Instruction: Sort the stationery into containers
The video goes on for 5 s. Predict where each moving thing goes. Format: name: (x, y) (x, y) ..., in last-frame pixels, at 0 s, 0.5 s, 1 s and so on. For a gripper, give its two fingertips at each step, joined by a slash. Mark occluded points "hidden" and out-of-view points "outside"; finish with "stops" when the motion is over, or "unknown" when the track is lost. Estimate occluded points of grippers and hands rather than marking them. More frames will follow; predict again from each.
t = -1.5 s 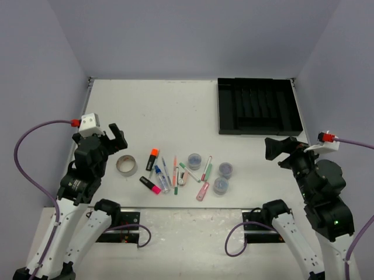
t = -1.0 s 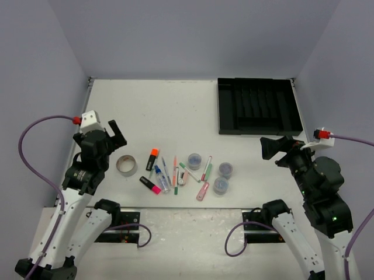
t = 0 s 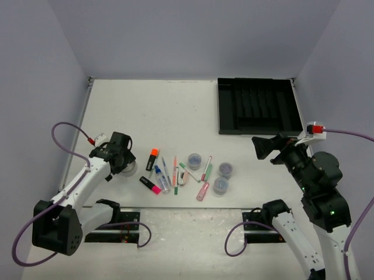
roll of tape: (127, 166) (135, 152) (143, 139) (163, 137) (189, 142) (190, 142) (190, 143) (193, 141) (207, 133) (222, 109) (226, 105)
robot's left gripper: (111, 175)/(127, 161) (123, 174)/(124, 173) (125, 151)/(126, 151) (170, 138)/(171, 138) (180, 140)/(181, 140) (181, 140)/(182, 140) (176, 135)/(189, 137) (169, 130)/(186, 132) (144, 125)/(165, 125) (108, 140)/(132, 139) (106, 147)/(129, 147)
robot's right gripper: (254, 136)/(273, 137) (250, 140)/(268, 139) (229, 143)/(244, 140) (197, 142)/(215, 138) (196, 139)/(209, 137) (194, 140)/(200, 139) (199, 140)/(199, 140) (201, 140)/(201, 140) (212, 136)/(212, 136) (234, 107)/(234, 107) (235, 104)/(235, 104)

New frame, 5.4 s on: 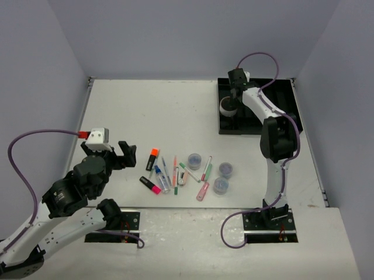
robot's left gripper: (111, 146)/(135, 146) (111, 146)/(135, 146) (111, 146)/(134, 146) (111, 146)/(135, 146) (112, 146)/(135, 146) (112, 146)/(135, 146) (112, 146)/(135, 146) (112, 146)/(135, 146) (112, 146)/(135, 146) (111, 145)/(135, 145) (103, 143)/(126, 138)
robot's right gripper: (238, 107)/(238, 107) (238, 108)/(238, 108) (237, 108)/(238, 108) (236, 109)/(238, 109) (230, 109)/(243, 110) (235, 104)/(239, 104) (236, 106)/(237, 106) (236, 109)/(237, 109) (235, 108)/(235, 108) (234, 101)/(238, 101) (205, 139)/(225, 137)

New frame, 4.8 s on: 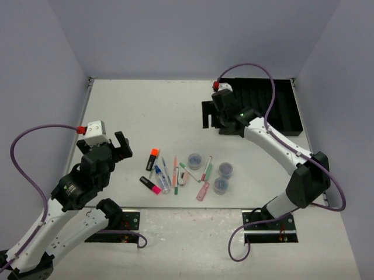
clear tub of paper clips: (195, 161) (195, 161) (195, 161) (202, 148) (209, 135) (230, 118) (273, 96) (279, 101) (285, 106) stops
robot's left gripper: (103, 144)/(127, 139) (109, 142)/(133, 139) (112, 141)/(136, 139) (113, 141)/(136, 139) (114, 141)/(137, 139) (114, 141)/(137, 139) (115, 141)/(138, 140) (117, 142)/(140, 141) stops
robot's right gripper: (206, 122)/(224, 120) (203, 147)/(222, 145) (189, 155)/(206, 150) (189, 162)/(202, 156) (191, 159)/(202, 155) (235, 102)/(248, 104) (270, 91)/(282, 94) (286, 96)/(297, 98) (279, 100)/(292, 102) (272, 95)/(289, 98) (210, 137)/(227, 135)

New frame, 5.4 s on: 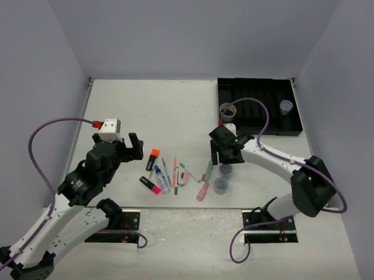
clear tub of paper clips: (226, 170) (229, 165) (243, 143) (277, 112) (286, 112) (287, 113) (288, 117) stops
robot's right gripper: (217, 162)/(234, 161) (222, 170)/(234, 169) (235, 141)/(248, 143) (274, 107)/(285, 113) (287, 103)/(298, 108) (285, 109)/(295, 114) (284, 112)/(295, 117) (283, 108)/(298, 115) (236, 106)/(256, 109) (205, 158)/(225, 154) (211, 178)/(228, 175)

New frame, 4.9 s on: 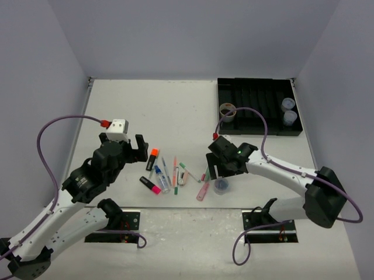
clear tub of paper clips: (220, 186) (220, 186) (221, 186) (222, 150) (252, 89) hidden hidden hidden hidden (283, 96) (283, 96)
robot's left gripper: (124, 142)/(147, 144) (125, 142)/(147, 144) (125, 142)/(148, 144) (126, 142)/(148, 144) (124, 142)/(147, 144) (124, 142)/(147, 144) (124, 142)/(147, 144) (125, 142)/(147, 144) (125, 143)/(148, 145) (116, 141)/(139, 140) (119, 141)/(142, 141)
robot's right gripper: (213, 177)/(230, 173) (214, 185)/(232, 181) (216, 187)/(228, 184) (217, 152)/(229, 150) (248, 87)/(259, 90) (283, 85)/(294, 87) (279, 92)/(291, 93) (275, 91)/(293, 93) (269, 85)/(287, 87) (221, 96)/(243, 97) (211, 154)/(225, 157)

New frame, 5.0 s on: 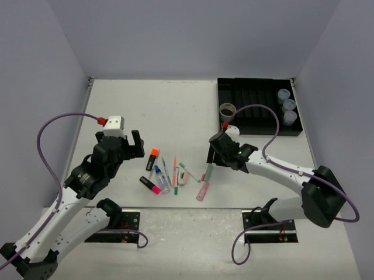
pale green highlighter: (208, 173) (208, 173) (209, 174) (214, 166) (233, 129) (242, 108) (241, 105) (240, 108) stops
robot's right gripper: (210, 157)/(223, 159) (208, 167)/(214, 168) (209, 171)/(213, 172) (212, 170)/(214, 170) (237, 123)/(238, 123) (247, 98)/(248, 98) (241, 102)/(243, 102) (238, 104)/(247, 104) (207, 151)/(221, 151) (203, 186)/(222, 189) (198, 192)/(215, 194)

